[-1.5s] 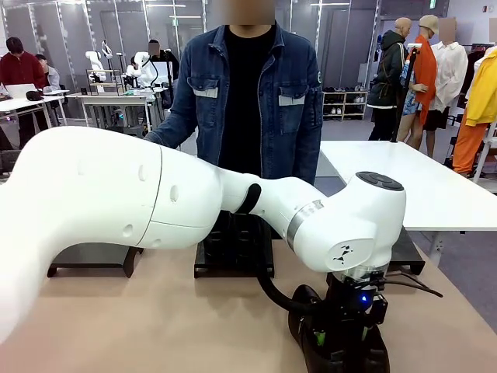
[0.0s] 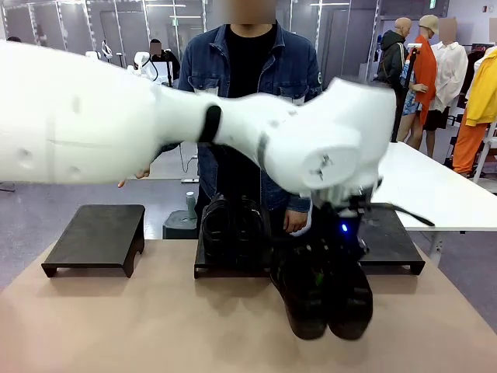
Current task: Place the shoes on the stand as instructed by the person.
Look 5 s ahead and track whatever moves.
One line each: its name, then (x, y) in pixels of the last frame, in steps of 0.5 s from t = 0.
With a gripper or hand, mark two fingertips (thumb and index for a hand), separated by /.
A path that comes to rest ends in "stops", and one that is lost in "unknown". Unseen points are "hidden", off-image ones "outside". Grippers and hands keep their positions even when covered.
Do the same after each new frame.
black leather shoe: (299, 289) (271, 269) (272, 273) (240, 244) (163, 217) (103, 209) (89, 213) (84, 218) (80, 224) stops
black leather shoe: (346, 290) (318, 270) (318, 274) (284, 245) (202, 215) (139, 205) (124, 209) (119, 216) (113, 222) (108, 220) (108, 221)
hand on the left: (137, 176)/(119, 186) (144, 173)/(120, 187) (144, 173)/(119, 186) (144, 173)/(119, 186) outside (144, 169)/(121, 179) (146, 169)/(123, 179) (148, 168)/(126, 180) (150, 167)/(128, 181) (146, 167)/(123, 180) (140, 166)/(116, 178)
hand on the right: (284, 228)/(289, 232) outside outside (287, 227)/(294, 232) (284, 229)/(289, 234) (283, 229)/(287, 235) (281, 229)/(286, 234) (279, 228)/(283, 233) (277, 228)/(281, 232) stops
robot's left gripper: (324, 282)/(320, 282) (297, 261)/(293, 261) (296, 265)/(292, 264) (272, 242)/(269, 242) (179, 206)/(175, 206) (114, 204)/(111, 204) (97, 214)/(94, 214) (97, 218)/(94, 218) (94, 221)/(91, 221) (88, 219)/(85, 219) (92, 222)/(89, 222)

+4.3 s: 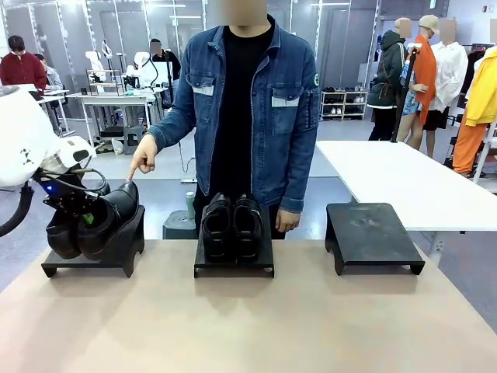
hand on the left: (148, 168)/(127, 182) (141, 166)/(116, 178) (139, 166)/(115, 179) (139, 167)/(115, 180) (151, 182)/(135, 191) (173, 205)/(170, 210) (186, 212)/(182, 216) (199, 219)/(195, 223) (209, 214)/(204, 218) (204, 218)/(200, 223) (165, 225)/(159, 231)
hand on the right: (276, 227)/(280, 232) (274, 228)/(278, 233) (273, 228)/(276, 233) (273, 229)/(277, 234) (275, 230)/(279, 235) (278, 229)/(282, 234) (283, 227)/(287, 232) (287, 224)/(291, 229) (294, 222)/(298, 227) (291, 223)/(295, 228) (269, 225)/(270, 230)
robot's left gripper: (89, 220)/(86, 220) (90, 220)/(87, 220) (94, 225)/(89, 225) (104, 220)/(78, 220) (107, 217)/(76, 216) (106, 216)/(75, 215) (106, 216)/(75, 216) (106, 216)/(75, 216) (81, 206)/(48, 211) (1, 201)/outside outside

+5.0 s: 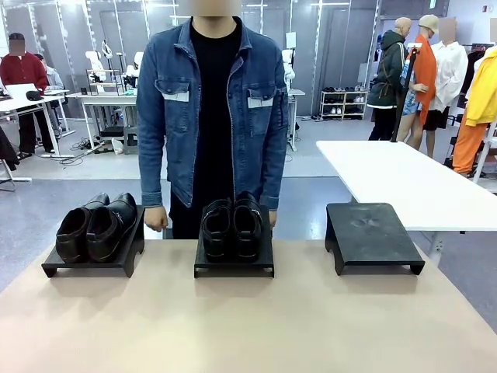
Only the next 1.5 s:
hand on the left: (165, 225)/(159, 231) (181, 227)/(176, 232) (187, 228)/(181, 234) (190, 228)/(185, 235)
hand on the right: (269, 225)/(270, 230) (272, 231)/(276, 236) (274, 232)/(278, 237) (276, 230)/(280, 235)

